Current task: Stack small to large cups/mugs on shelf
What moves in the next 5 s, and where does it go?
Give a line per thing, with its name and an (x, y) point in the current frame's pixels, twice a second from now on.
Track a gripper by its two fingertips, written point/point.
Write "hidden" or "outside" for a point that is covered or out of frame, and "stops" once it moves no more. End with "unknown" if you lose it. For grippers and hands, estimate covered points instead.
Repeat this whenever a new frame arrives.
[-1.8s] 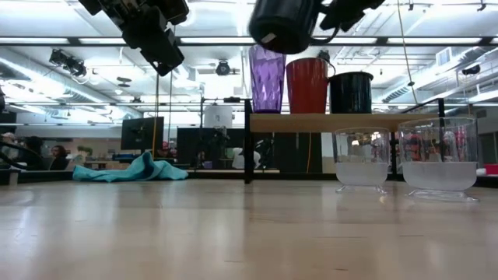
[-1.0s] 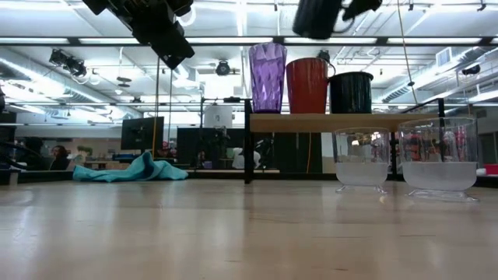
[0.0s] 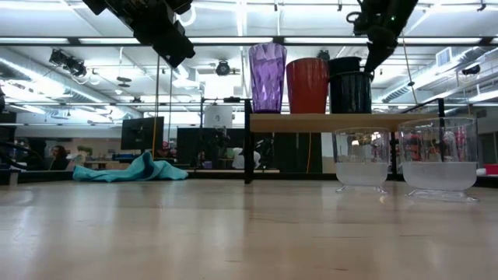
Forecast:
dark blue mug: (345, 75) (355, 92) (363, 95) (363, 94) (360, 94) (363, 94) (367, 95) stops
robot's left gripper: (192, 56)/(191, 55) (192, 56)/(191, 55) (192, 56)/(191, 55) (194, 58)/(193, 57) (215, 52)/(215, 52) (283, 70)/(283, 70) (335, 85)/(336, 85) (350, 88)/(350, 88) (357, 92)/(357, 92) (355, 88)/(356, 88) (355, 88)/(356, 88)
robot's right gripper: (364, 73)/(365, 73) (369, 83)/(369, 84) (382, 87)/(383, 87) (380, 85)/(381, 86) (376, 85)/(378, 86) (379, 86)/(381, 86) (386, 85)/(387, 86) (388, 85)/(389, 86) (390, 82)/(392, 83) (385, 81)/(387, 82) (384, 82)/(385, 82)

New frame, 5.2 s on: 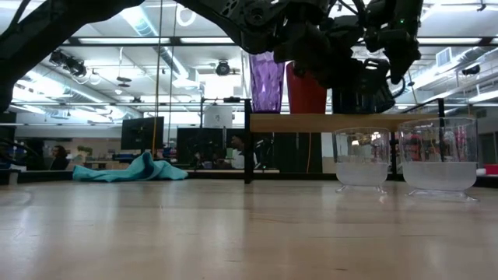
dark blue mug: (373, 94) (364, 93) (356, 94) (348, 95) stops
robot's right gripper: (393, 82)/(394, 83) (383, 80)/(384, 81) (373, 91)/(374, 92) (367, 89)/(368, 90) (370, 90)/(370, 91) (368, 93)/(368, 94) (369, 98)/(369, 100) (373, 100)/(373, 102) (370, 100)/(369, 102) (363, 98)/(361, 99) (363, 96)/(361, 97)

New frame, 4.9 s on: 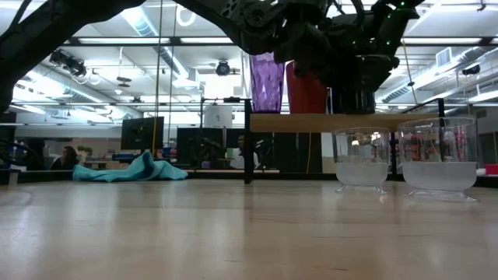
robot's left gripper: (358, 86)/(358, 86) (359, 85)/(359, 85) (359, 85)/(360, 85) (367, 80)/(368, 81) (366, 47)/(367, 47) (341, 56)/(341, 56) (298, 113)/(298, 113) (262, 120)/(262, 120) (254, 130)/(254, 130) (254, 121)/(254, 122) (254, 121)/(255, 122)
robot's right gripper: (365, 96)/(363, 97) (359, 95)/(357, 95) (366, 92)/(366, 91) (370, 76)/(371, 76) (367, 55)/(371, 58) (372, 23)/(369, 32) (380, 38)/(373, 45) (377, 75)/(373, 78) (400, 83)/(389, 90) (444, 73)/(421, 87) (477, 114)/(443, 123)

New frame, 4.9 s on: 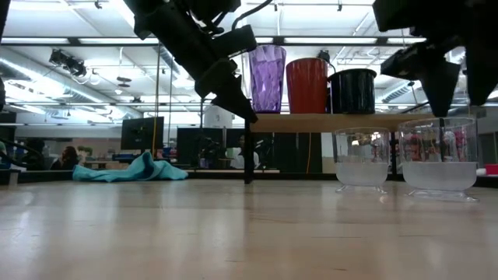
clear footed mug: (438, 158) (438, 157) (441, 149) (451, 116) (430, 83) (412, 73) (380, 24) (374, 30) (372, 49) (370, 69) (372, 70)
robot's left gripper: (255, 121)/(255, 121) (254, 122)/(254, 122) (252, 124)/(252, 124) (251, 124)/(251, 125) (251, 125)/(251, 125) (251, 125)/(251, 125) (249, 127)/(249, 127) (249, 126)/(249, 127) (249, 126)/(249, 126) (248, 127)/(248, 127) (244, 129)/(244, 129)
robot's right gripper: (476, 105)/(441, 117) (469, 133)/(450, 136) (455, 124)/(454, 124) (467, 81)/(466, 81) (438, 55)/(438, 55) (418, 50)/(418, 50) outside (374, 16)/(374, 16) (374, 61)/(374, 61) (376, 69)/(376, 69) (378, 63)/(378, 63)

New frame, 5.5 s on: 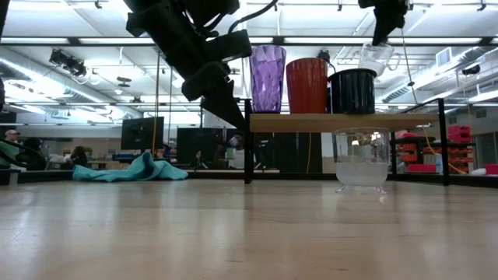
clear footed mug: (376, 60) (384, 67) (393, 84) (394, 96) (387, 100) (385, 100) (385, 100) (385, 100) (385, 100) (385, 100) hidden
robot's right gripper: (374, 45)/(374, 45) (382, 50)/(382, 50) (390, 66)/(390, 66) (392, 81)/(392, 81) (387, 86)/(386, 86) (385, 86)/(384, 87) (383, 77)/(382, 78) (362, 34)/(360, 41) (364, 37)/(355, 49) (384, 115)/(369, 119) (384, 135)/(370, 136)

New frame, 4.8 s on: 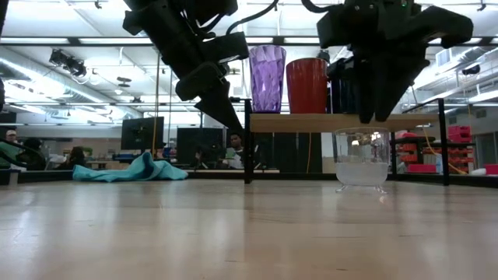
clear footed mug: (361, 159) (361, 159) (373, 144) (391, 122) (409, 99) (413, 92) (400, 78) (395, 78) (395, 84) (402, 93) (402, 94)
robot's right gripper: (378, 121)/(364, 123) (381, 143)/(372, 143) (382, 127)/(381, 128) (402, 76)/(402, 76) (418, 71)/(418, 71) (417, 77)/(417, 77) (399, 57)/(399, 57) (398, 65)/(398, 65) (396, 72)/(396, 72) (402, 79)/(402, 80) (403, 80)/(402, 81)

